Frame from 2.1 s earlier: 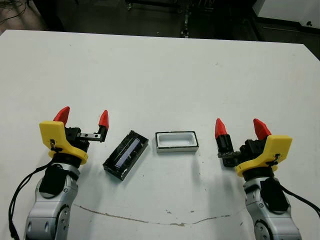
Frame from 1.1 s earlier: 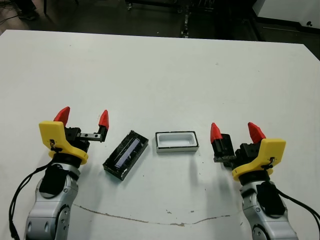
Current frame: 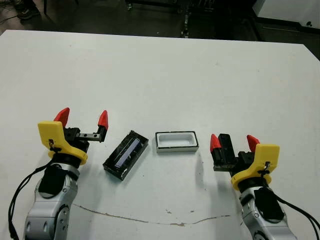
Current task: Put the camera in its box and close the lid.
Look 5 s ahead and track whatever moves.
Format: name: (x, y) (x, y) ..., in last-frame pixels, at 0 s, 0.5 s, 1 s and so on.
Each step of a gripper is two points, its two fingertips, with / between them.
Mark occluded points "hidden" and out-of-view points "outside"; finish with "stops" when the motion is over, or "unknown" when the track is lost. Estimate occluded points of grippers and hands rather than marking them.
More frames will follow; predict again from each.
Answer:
slim black camera: (227, 151) (227, 151) (227, 151) (228, 150) (230, 150) (249, 99) (223, 94) (197, 109) (192, 123) (186, 131) (183, 133)
right gripper: (213, 134)/(247, 136) (210, 143)/(243, 144) (212, 151)/(238, 153) (218, 155)/(235, 158) (223, 155)/(237, 158) (244, 110)/(259, 108) (224, 104)/(234, 95) (205, 116)/(208, 103) (201, 129)/(201, 116) (196, 136)/(194, 123) (193, 138)/(191, 125)

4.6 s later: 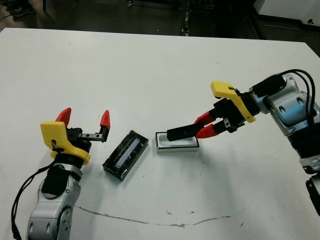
slim black camera: (186, 132) (183, 134) (180, 136) (178, 137) (176, 139) stops
left gripper: (70, 108)/(107, 110) (70, 108)/(107, 111) (70, 109)/(107, 111) (70, 109)/(107, 112) (70, 109)/(108, 112) (71, 109)/(108, 112) (71, 110)/(109, 112) (72, 109)/(110, 112) (78, 103)/(117, 113) (94, 106)/(130, 123) (113, 117)/(144, 138)
right gripper: (195, 136)/(194, 124) (193, 138)/(191, 126) (190, 140)/(188, 127) (187, 142)/(186, 129) (185, 144)/(182, 131) (185, 146)/(180, 126) (191, 127)/(193, 98) (203, 97)/(223, 72) (221, 108)/(235, 102) (229, 112)/(235, 111) (231, 113)/(234, 112)

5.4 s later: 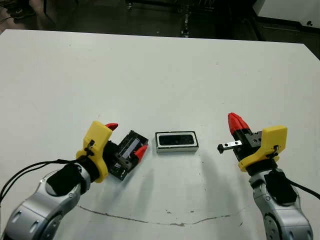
black box lid: (126, 155) (126, 155) (126, 155) (126, 154) (126, 150) (123, 142) (130, 122) (140, 125) (145, 129) (148, 131) (151, 135)
left gripper: (118, 125)/(147, 145) (118, 130)/(146, 151) (118, 135)/(143, 154) (118, 141)/(141, 156) (117, 140)/(138, 155) (117, 130)/(135, 147) (126, 110)/(140, 130) (137, 114)/(147, 134) (143, 119)/(152, 138) (146, 121)/(155, 140) (149, 125)/(158, 145)
right gripper: (229, 114)/(232, 113) (228, 115)/(231, 114) (227, 116)/(230, 115) (226, 116)/(229, 115) (225, 117)/(228, 116) (224, 117)/(227, 116) stops

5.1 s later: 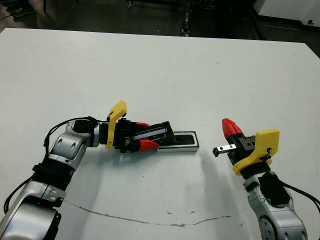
black box lid: (151, 136) (157, 137) (159, 139) (161, 139) (165, 138) (170, 138) (176, 137) (182, 137) (184, 138) (185, 139) (187, 142)
left gripper: (150, 126)/(159, 145) (155, 127)/(163, 148) (157, 128)/(166, 149) (160, 128)/(168, 149) (164, 128)/(172, 150) (169, 128)/(177, 150) (175, 127)/(183, 149) (181, 127)/(189, 149) (183, 128)/(190, 150) (186, 128)/(192, 151) (190, 126)/(195, 155)
right gripper: (223, 119)/(226, 118) (222, 119)/(226, 119) (222, 119)/(225, 119) (222, 119)/(225, 119) (223, 119)/(226, 118) (224, 119)/(227, 118) (225, 119)/(228, 118) (229, 118)/(232, 117) stops

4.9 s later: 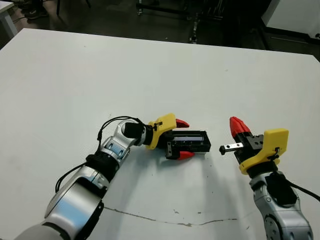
black box lid: (187, 142) (186, 141) (180, 140) (178, 140) (179, 140) (178, 140) (178, 140) (179, 140) (179, 141) (179, 142) hidden
left gripper: (190, 126)/(194, 155) (188, 127)/(193, 156) (179, 129)/(179, 161) (157, 126)/(159, 156) (125, 105)/(136, 128) (133, 82)/(146, 98) (171, 104)/(177, 110) (187, 123)/(188, 126) (197, 129)/(198, 131) (207, 135)/(208, 137) (212, 138)/(213, 141)

